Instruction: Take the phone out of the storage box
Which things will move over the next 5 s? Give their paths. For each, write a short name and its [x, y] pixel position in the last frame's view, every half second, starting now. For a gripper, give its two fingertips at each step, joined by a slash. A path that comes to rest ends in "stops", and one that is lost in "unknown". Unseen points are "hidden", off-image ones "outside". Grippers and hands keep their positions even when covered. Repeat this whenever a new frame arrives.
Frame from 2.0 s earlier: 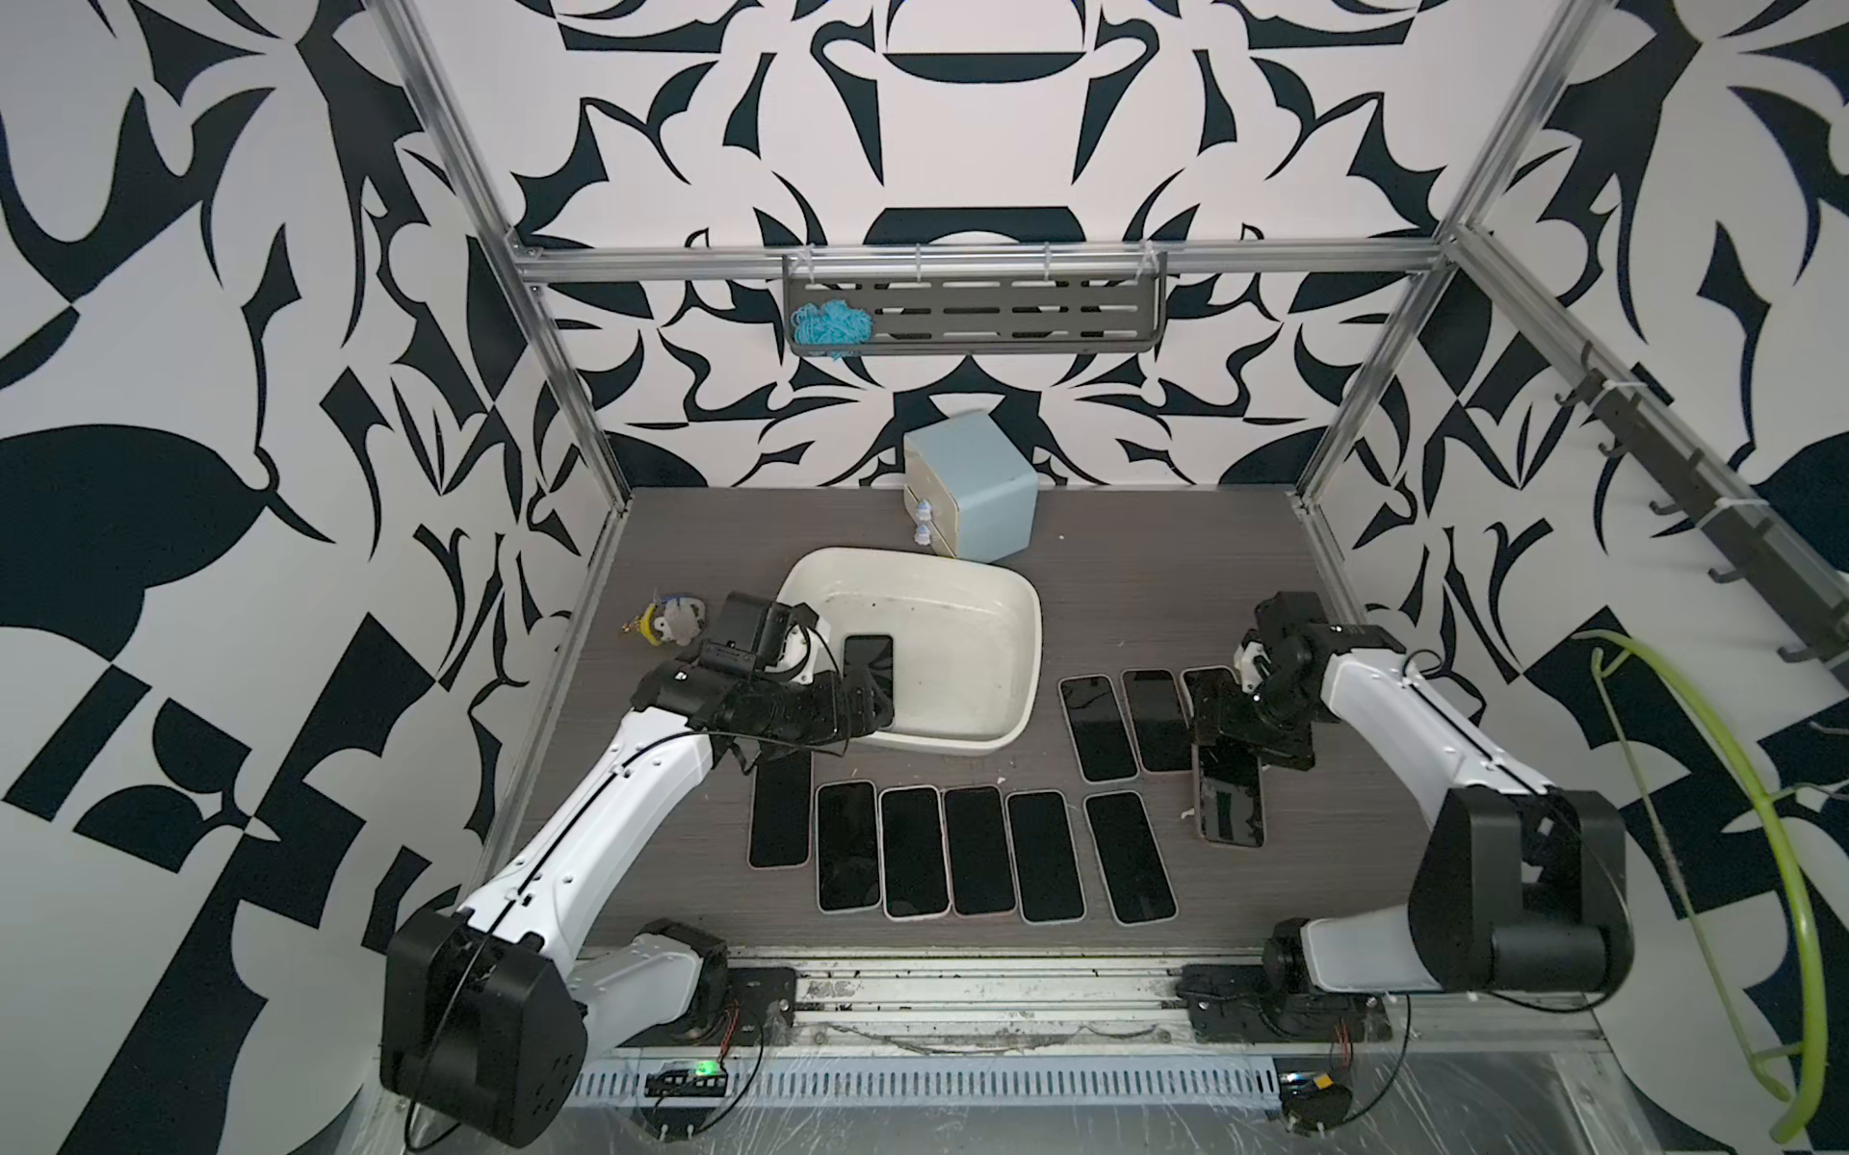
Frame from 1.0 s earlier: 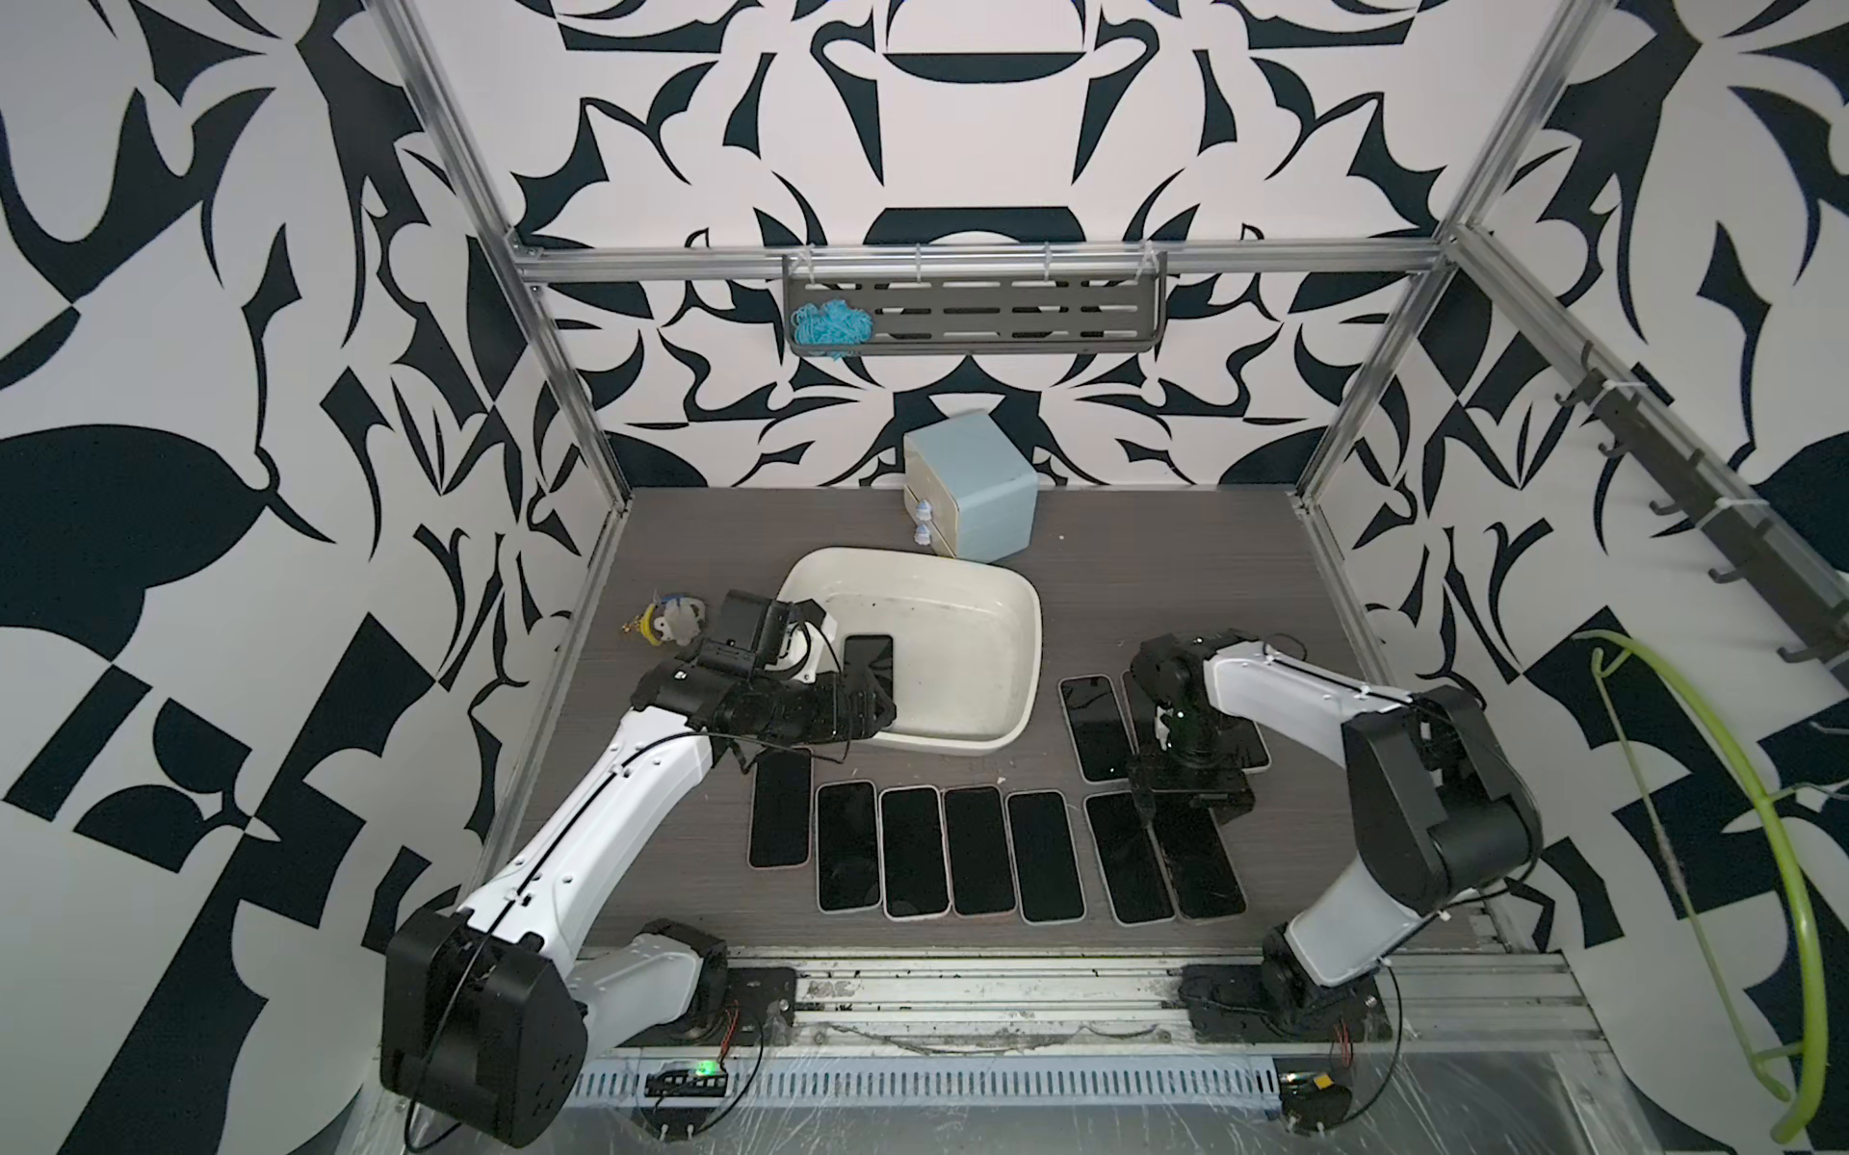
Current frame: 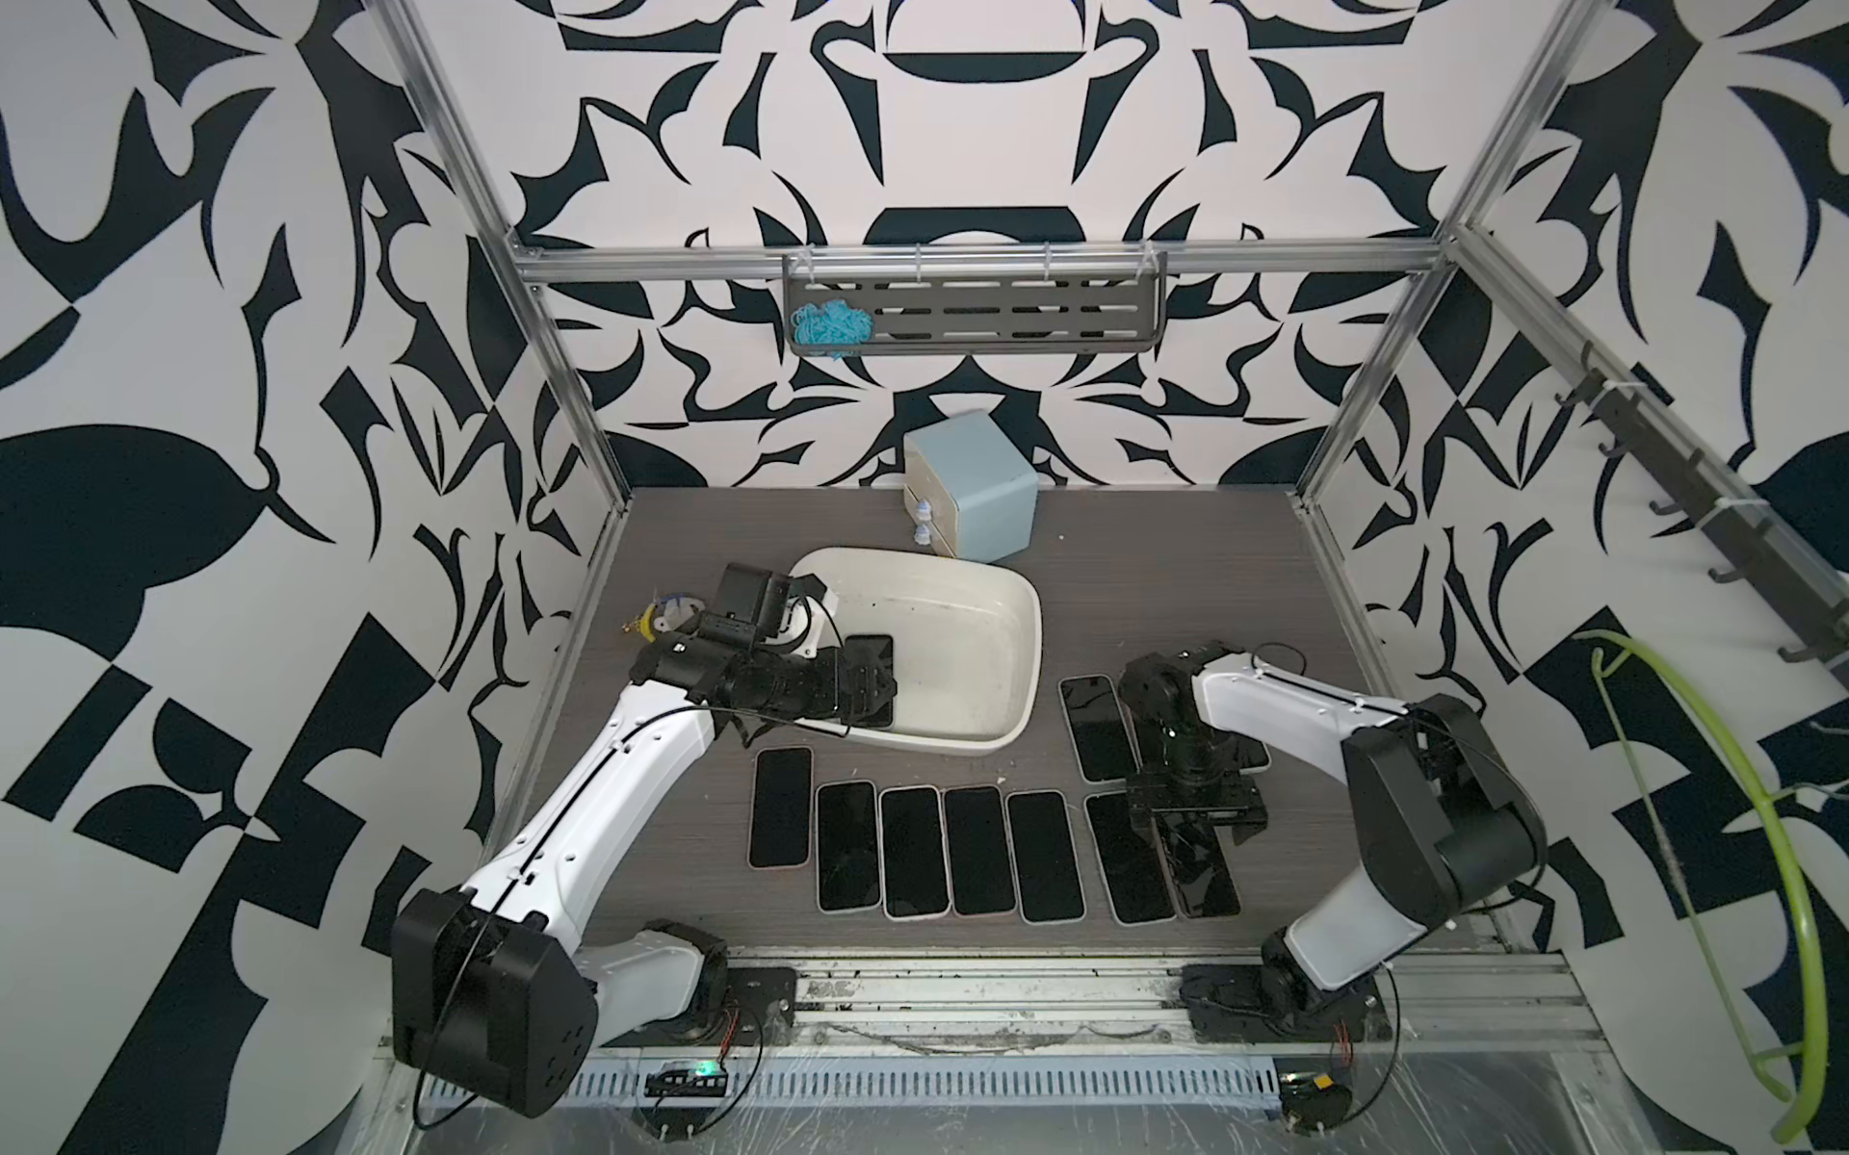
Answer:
black smartphone: [867, 679] [867, 679] [867, 679] [867, 679] [864, 679] [866, 672] [881, 625] [806, 660] [715, 726] [684, 759] [680, 788]
robot's left gripper: [828, 698]/[892, 688] [829, 707]/[893, 695] [820, 644]/[888, 635] [824, 667]/[890, 665] [837, 675]/[894, 676] [841, 673]/[892, 675] [872, 610]/[922, 604] [780, 629]/[838, 625] [674, 720]/[739, 719] [649, 724]/[714, 732] [646, 744]/[716, 756]
robot's right gripper: [1153, 843]/[1233, 843] [1171, 839]/[1252, 839] [1093, 714]/[1164, 737] [1087, 668]/[1150, 689] [1091, 691]/[1156, 711] [1086, 686]/[1152, 704] [1075, 683]/[1139, 701] [1044, 664]/[1103, 683] [1004, 656]/[1060, 674] stops

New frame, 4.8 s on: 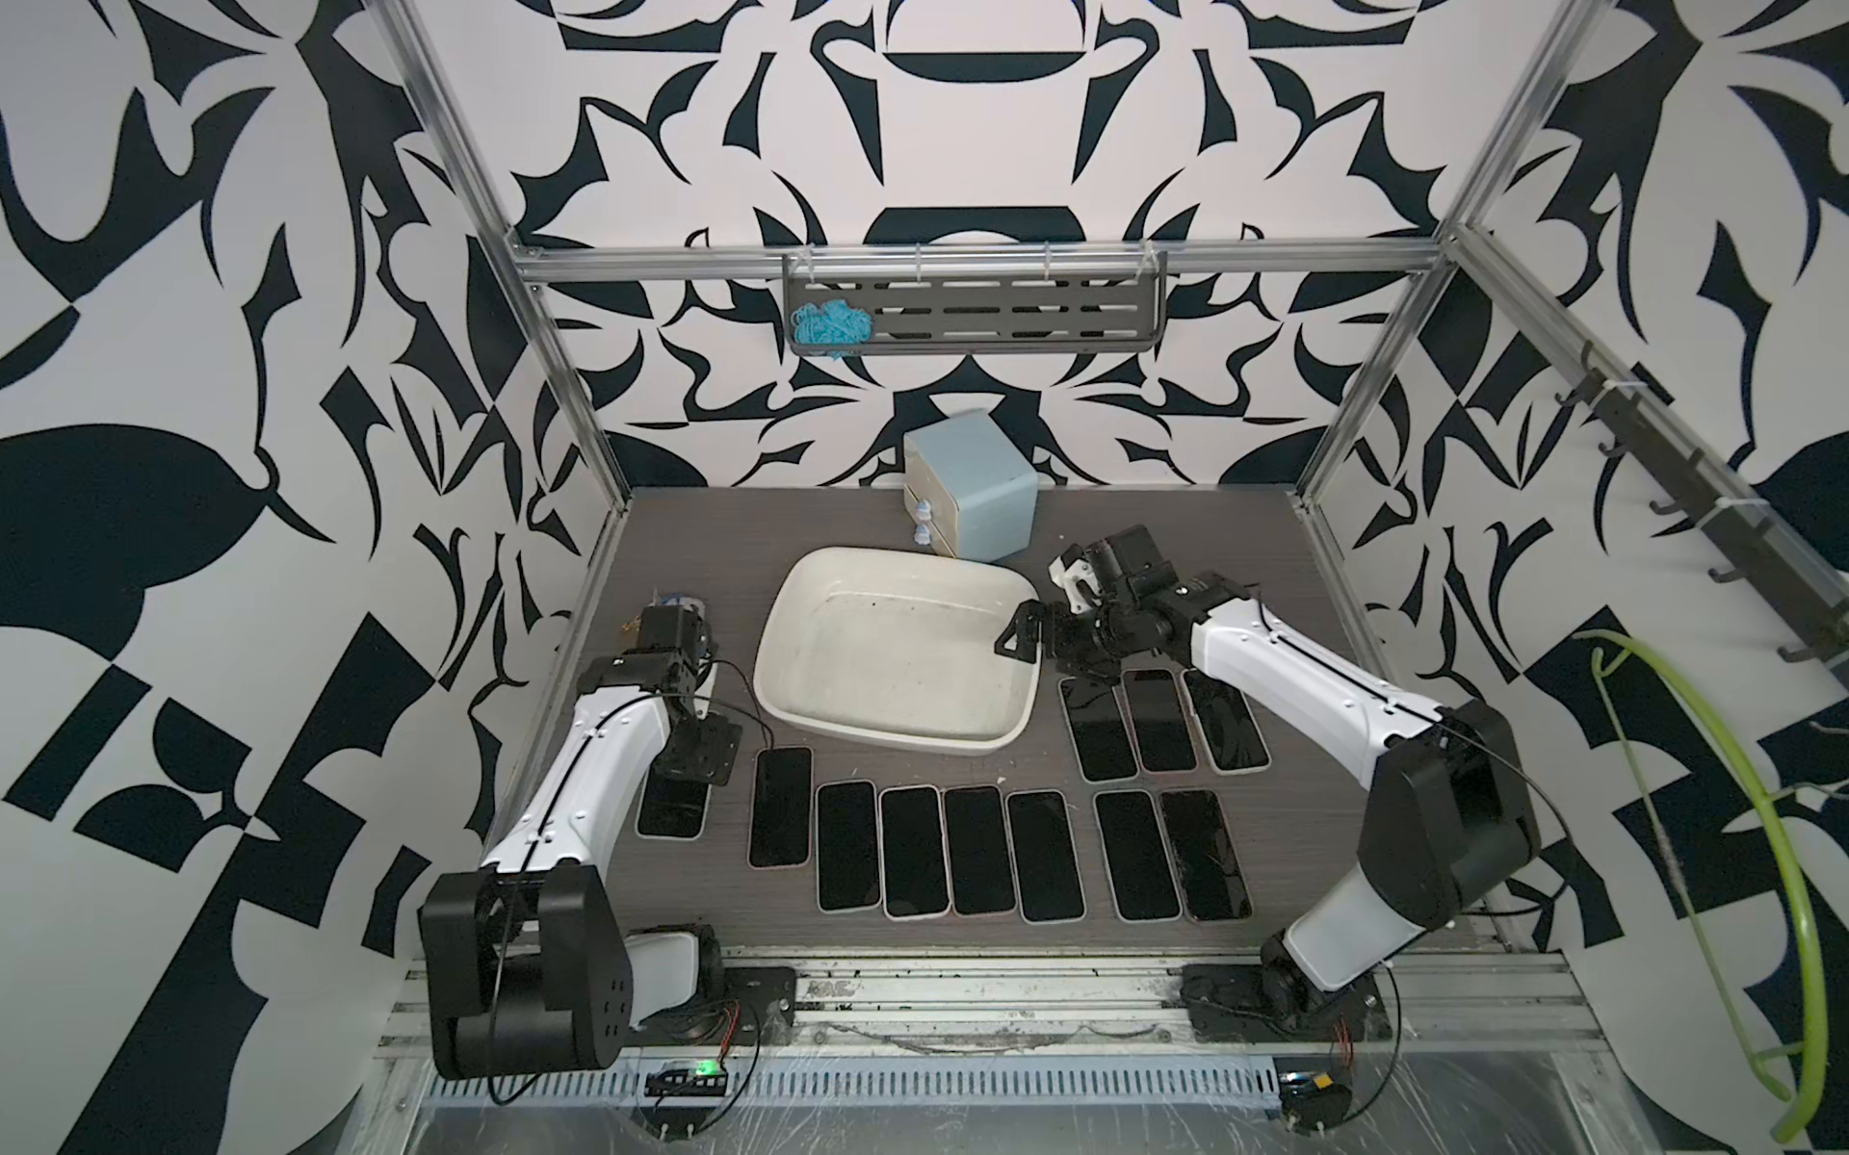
black smartphone: [679, 780] [682, 800] [682, 800] [682, 800] [682, 800] [682, 800] [685, 800] [705, 800] stops
robot's left gripper: [648, 753]/[715, 766] [647, 739]/[723, 751] [645, 711]/[716, 677] [639, 784]/[686, 719] [612, 790]/[655, 721] [623, 802]/[661, 733] [643, 796]/[665, 725] [682, 786]/[706, 717] [625, 714]/[668, 649] [626, 709]/[686, 661] [657, 691]/[723, 671]
robot's right gripper: [999, 650]/[1054, 667] [1014, 660]/[1071, 676] [1023, 671]/[1081, 686] [1026, 687]/[1084, 699] [1024, 699]/[1082, 710] [1018, 691]/[1076, 701] [1010, 661]/[1067, 672] [1022, 677]/[1080, 687] [1064, 639]/[1122, 653] [1219, 683]/[1288, 703] [1210, 675]/[1276, 691]

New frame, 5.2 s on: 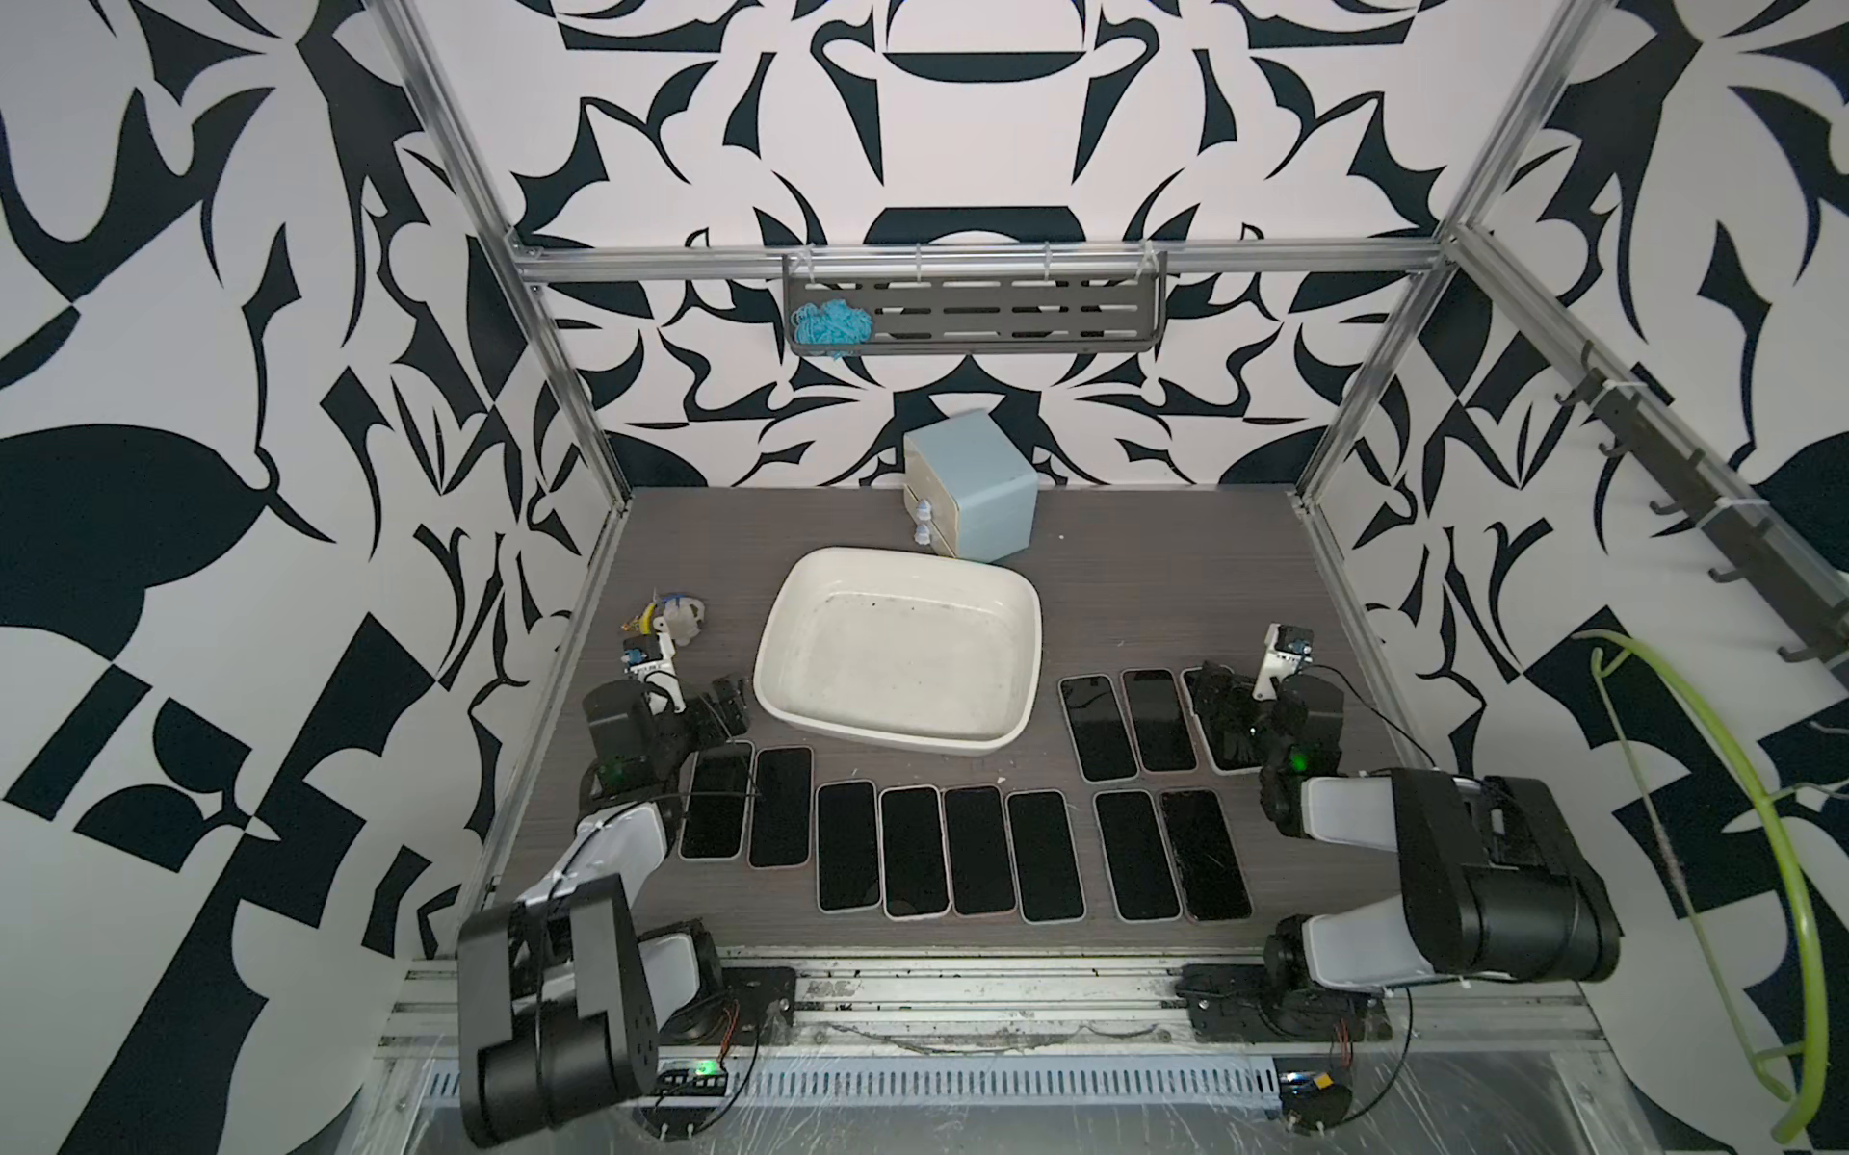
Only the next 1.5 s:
robot's left gripper: [679, 692]/[742, 676] [714, 644]/[778, 644] stops

